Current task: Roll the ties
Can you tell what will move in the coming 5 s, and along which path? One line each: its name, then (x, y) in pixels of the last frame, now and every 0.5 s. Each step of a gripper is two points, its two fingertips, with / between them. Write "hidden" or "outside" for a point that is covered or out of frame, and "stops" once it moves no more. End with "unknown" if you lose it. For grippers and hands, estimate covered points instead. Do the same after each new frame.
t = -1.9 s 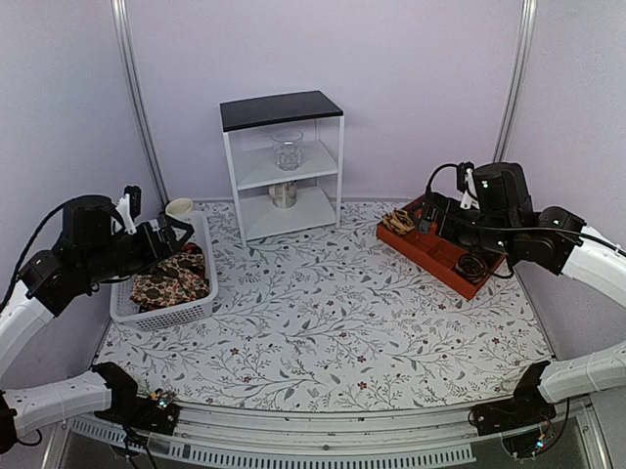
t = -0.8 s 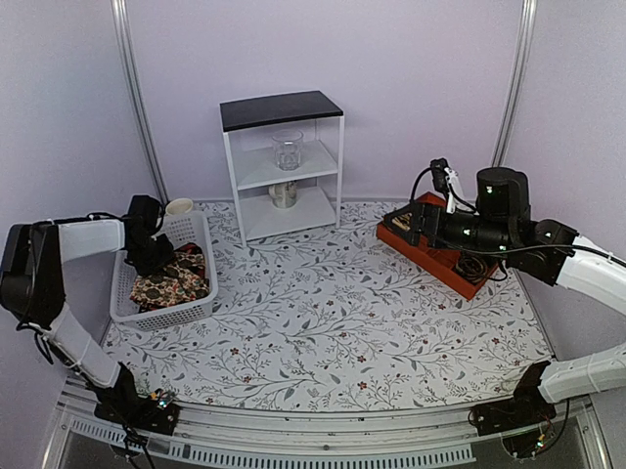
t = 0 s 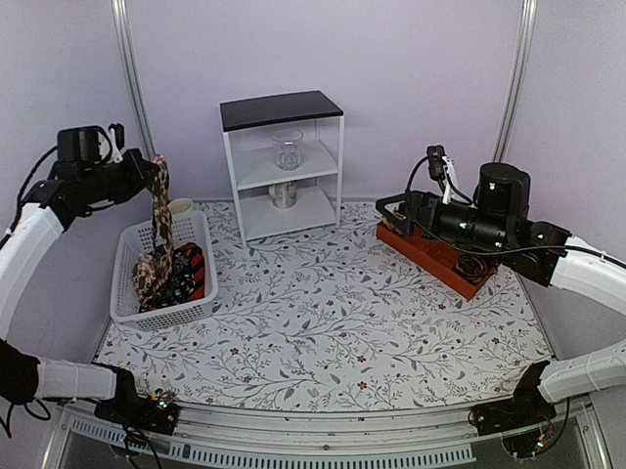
floral patterned tie: (158, 246) (202, 252) (247, 257) (269, 212) (287, 182) (306, 182) (355, 238) (354, 318) (354, 325) (364, 324) (372, 324)
robot's left gripper: (159, 170)/(159, 170) (236, 162)/(236, 162) (307, 202)/(307, 202) (303, 151)/(304, 150) (285, 90)/(285, 89) (256, 101)/(256, 101) (264, 211)/(265, 210) (259, 302)/(268, 299) (269, 309)/(283, 308) (259, 324)/(272, 323) (255, 325)/(267, 324)
robot's right gripper: (376, 206)/(397, 208) (306, 208)/(326, 204) (270, 234)/(287, 232) (288, 207)/(297, 206) (247, 233)/(277, 225) (310, 233)/(311, 233) (380, 241)/(381, 241) (387, 302)/(400, 300) (371, 303)/(388, 303) (408, 352)/(412, 352) (465, 312)/(475, 317)

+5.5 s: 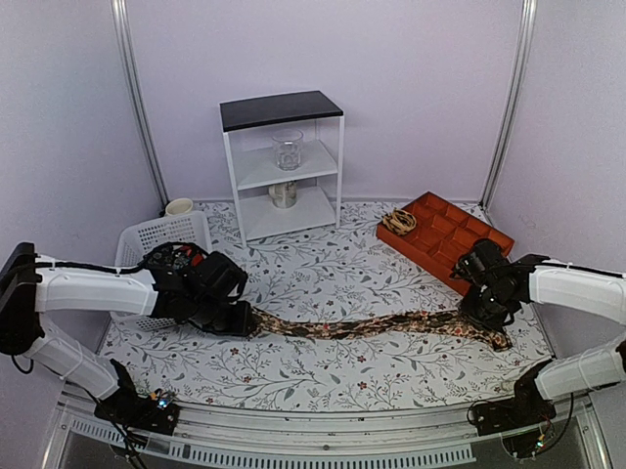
floral patterned tie: (380, 324) (388, 320) (391, 319) (392, 319) (392, 319) (392, 318) (392, 318) (386, 318) (376, 316) (372, 312) (372, 311)
robot's left gripper: (245, 328)/(256, 328) (247, 335)/(258, 335) (247, 335)/(261, 336) (249, 327)/(265, 327) (252, 320)/(258, 320) (263, 306)/(263, 306) (257, 302)/(258, 302) (240, 322)/(241, 322) (230, 327)/(230, 327) (223, 297)/(234, 298) (223, 325)/(241, 328)
robot's right gripper: (467, 315)/(476, 321) (475, 310)/(483, 316) (475, 308)/(483, 313) (476, 307)/(484, 313) (478, 295)/(487, 302) (448, 264)/(458, 272) (411, 283)/(422, 289) (393, 303)/(403, 305) (404, 311)/(413, 313) (403, 303)/(411, 306) (404, 302)/(413, 305)

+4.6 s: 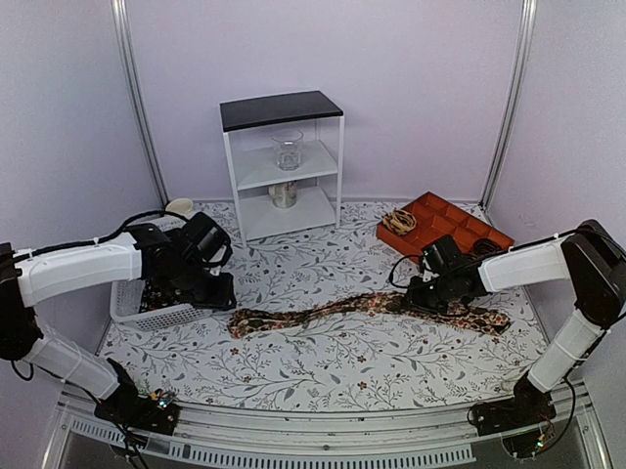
floral patterned tie: (372, 311) (372, 311) (372, 311) (379, 320) (371, 329) stops
robot's left gripper: (223, 306)/(236, 307) (226, 327)/(244, 331) (233, 334)/(234, 334) (240, 338)/(241, 338) (218, 361)/(221, 362) (206, 347)/(214, 349) (243, 340)/(246, 340) (233, 352)/(234, 352) (231, 345)/(232, 345) (230, 343)/(231, 343) (224, 324)/(226, 324)
robot's right gripper: (403, 302)/(412, 305) (404, 302)/(413, 304) (405, 301)/(414, 304) (418, 313)/(427, 316) (418, 313)/(427, 316) (420, 311)/(429, 314) (430, 304)/(437, 307) (460, 314)/(460, 314) (476, 314)/(476, 314) (493, 314)/(493, 315) (491, 307)/(491, 307)

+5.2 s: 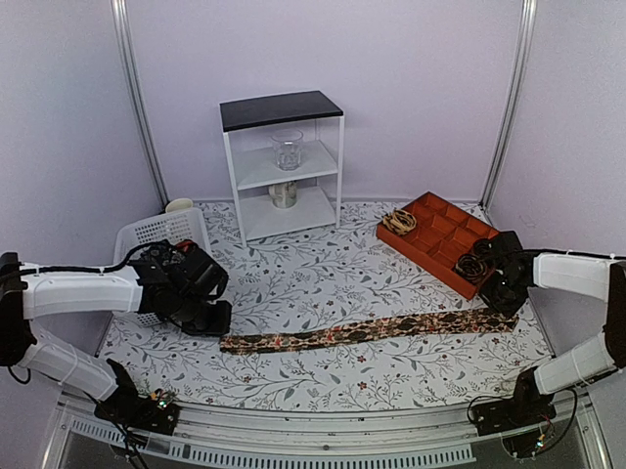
robot's left gripper: (227, 330)/(227, 330) (229, 331)/(230, 331) (214, 329)/(215, 328) (223, 338)/(223, 337) (220, 337)/(220, 337) (215, 353)/(216, 353) (226, 353)/(226, 353) (238, 341)/(238, 341) (248, 336)/(248, 336) stops
robot's right gripper: (493, 305)/(493, 305) (503, 318)/(504, 319) (494, 290)/(494, 291) (405, 292)/(405, 292) (327, 310)/(327, 310) (311, 310)/(311, 310) (281, 326)/(281, 326) (272, 342)/(272, 342) (269, 343)/(269, 343) (274, 339)/(277, 339) (255, 323)/(266, 327)

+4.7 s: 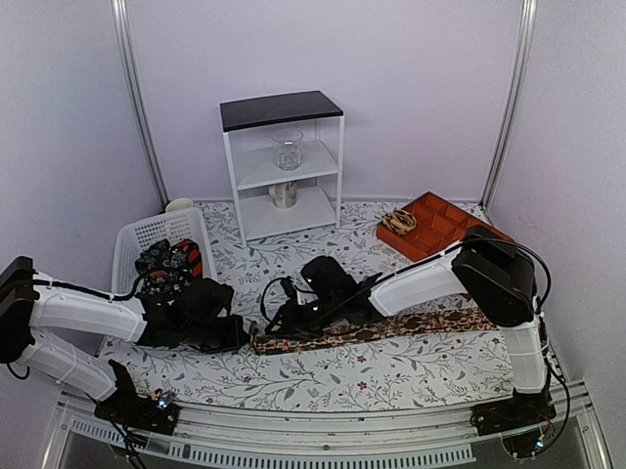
robot's left gripper: (248, 339)/(248, 339) (250, 339)/(251, 339) (251, 338)/(252, 338) (253, 339)/(253, 339) (255, 339)/(255, 339) (256, 338)/(257, 338) (266, 340)/(267, 340) (260, 341)/(260, 341) (263, 340)/(263, 340) (276, 348)/(276, 348) (276, 351)/(277, 351)
robot's right gripper: (266, 333)/(276, 336) (251, 320)/(262, 325) (256, 328)/(268, 333) (264, 333)/(265, 333) (280, 344)/(280, 344) (286, 343)/(286, 343) (288, 343)/(288, 344) (289, 341)/(289, 341) (296, 343)/(297, 343) (297, 340)/(298, 341) (294, 326)/(299, 328)

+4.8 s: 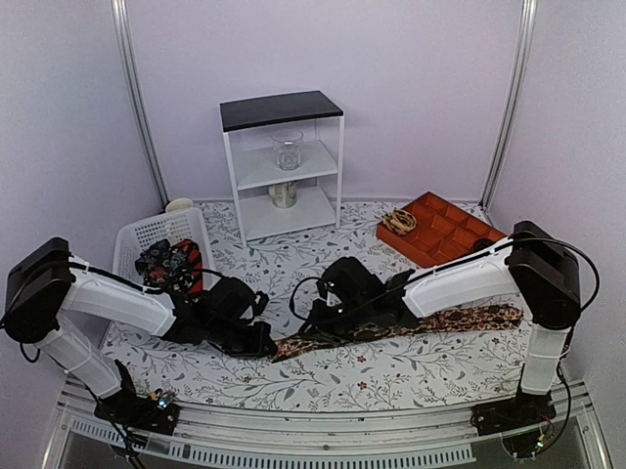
robot's left gripper: (276, 351)/(277, 351) (276, 351)/(277, 351) (265, 346)/(266, 346) (264, 348)/(265, 348) (276, 347)/(276, 347) (276, 350)/(276, 350) (266, 345)/(270, 345) (246, 354)/(247, 353) (258, 352)/(259, 352) (255, 344)/(255, 344) (259, 344)/(259, 344)

